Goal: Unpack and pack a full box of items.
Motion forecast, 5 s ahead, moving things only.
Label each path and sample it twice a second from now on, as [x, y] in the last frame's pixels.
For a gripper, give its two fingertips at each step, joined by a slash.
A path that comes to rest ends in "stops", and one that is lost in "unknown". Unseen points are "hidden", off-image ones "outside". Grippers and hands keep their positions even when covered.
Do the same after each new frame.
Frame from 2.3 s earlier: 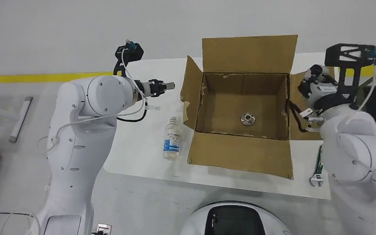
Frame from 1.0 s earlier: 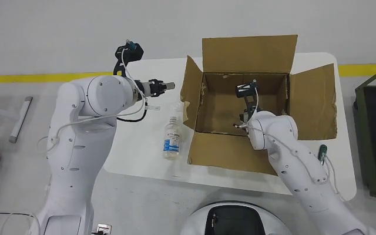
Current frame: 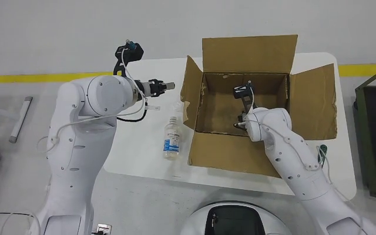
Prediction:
round metal flange: [248, 119] hidden hidden hidden hidden hidden hidden [265, 89] [282, 87] [313, 86] [342, 92]
robot's right gripper: [239, 116]/[255, 112] [238, 117]/[254, 114] [238, 118]/[250, 115] [238, 117]/[254, 113] [236, 118]/[251, 114] [242, 117]/[246, 116] [242, 105]/[247, 104] [264, 83]/[270, 82] [276, 81]/[282, 81] [315, 81]/[323, 81] [344, 84]/[353, 86]

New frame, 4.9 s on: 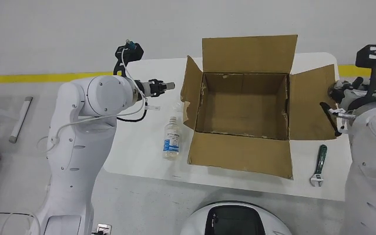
round metal flange: [337, 90] [356, 112] [355, 136] [341, 157] stops
robot's left gripper: [138, 89]/[175, 86] [138, 89]/[175, 86] [138, 89]/[175, 86] [138, 89]/[175, 86] [138, 89]/[175, 86] [138, 89]/[175, 86] [138, 89]/[175, 86] [139, 111]/[172, 112] [148, 129]/[178, 132] [151, 142]/[180, 151] [152, 138]/[180, 151]
robot's right gripper: [339, 84]/[348, 85] [369, 101]/outside [358, 139]/[365, 141] [345, 150]/[352, 153] [333, 151]/[353, 157] [345, 102]/outside [370, 95]/[371, 95] outside outside outside outside

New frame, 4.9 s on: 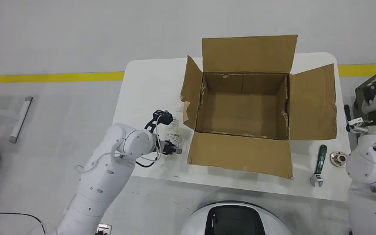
clear plastic bottle: [172, 139] [173, 138] [170, 137] [166, 135] [152, 117] [144, 87] [162, 86] [190, 96] [214, 104] [209, 103] [205, 103]
cardboard box: [247, 106] [247, 106] [247, 106] [247, 106] [246, 106] [239, 106] [237, 107] [235, 107] stops
robot's left gripper: [154, 140]/[182, 153] [155, 139]/[183, 151] [165, 145]/[178, 150] [159, 140]/[172, 144] [144, 125]/[160, 128] [136, 99]/[153, 101] [160, 76]/[176, 81] [200, 102]/[213, 111] [206, 111]/[219, 117] [200, 109]/[215, 114] [190, 108]/[211, 115]
robot's right gripper: outside outside [355, 75]/[366, 82] [347, 72]/[350, 86] [339, 70]/[347, 93] [317, 81]/[323, 96] [299, 95]/[299, 95] [305, 93]/[305, 93] [305, 90]/[305, 90] stops

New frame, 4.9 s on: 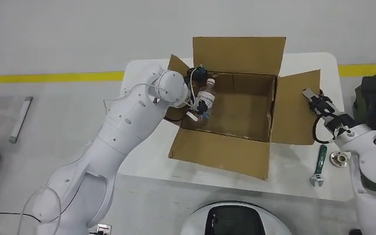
clear plastic bottle: [204, 103] [210, 107] [210, 110] [208, 111] [208, 115] [207, 120] [205, 124] [203, 128] stops
cardboard box: [233, 106] [232, 104] [232, 103] [231, 103] [230, 105] [228, 108] [226, 111] [223, 114] stops
robot's left gripper: [193, 108]/[210, 114] [186, 89]/[217, 98] [155, 63]/[191, 77] [156, 95]/[179, 98] [172, 105]/[173, 105] [171, 118]/[171, 118] [161, 127]/[172, 125] [135, 133]/[163, 126] [129, 133]/[158, 130] [122, 111]/[154, 108] [122, 110]/[154, 108]
robot's right gripper: [303, 90]/[303, 90] [303, 88]/[303, 88] [302, 88]/[302, 88] [300, 90]/[301, 90] [299, 89]/[299, 89] [293, 85]/[293, 85] [288, 86]/[292, 92] [288, 91]/[296, 100] [291, 90]/[303, 100] [316, 105]/[364, 106] [322, 117]/[374, 114]

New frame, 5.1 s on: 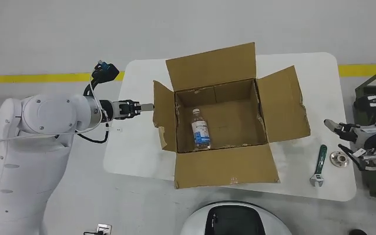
green-handled adjustable wrench: [319, 166] [319, 166] [319, 166] [319, 166] [319, 166] [319, 166] [321, 163] [329, 145] [335, 120] [315, 82] [243, 105]
robot's right gripper: [322, 122]/outside [328, 155]/outside [328, 159]/[349, 164] [308, 158]/[355, 169] [313, 158]/[334, 163] [313, 164]/[332, 168] [312, 165]/[329, 169] [318, 165]/[319, 165] [344, 117]/[345, 117] [314, 77]/[315, 77] [237, 110]/[238, 110]

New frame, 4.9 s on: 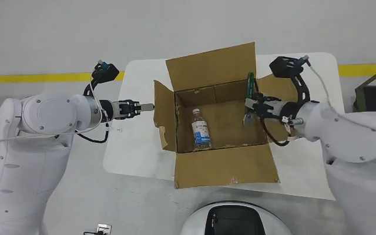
green-handled adjustable wrench: [250, 100] [223, 120] [217, 122] [219, 124] stops
robot's right gripper: [247, 102]/[248, 102] [220, 120]/[221, 120] [208, 123]/[222, 121] [235, 97]/[254, 95] [344, 101]/outside [341, 151]/[372, 150] [339, 158]/[362, 158] [336, 159]/[358, 160] [336, 160]/[355, 160] [332, 158]/[352, 158] [332, 159]/[354, 159]

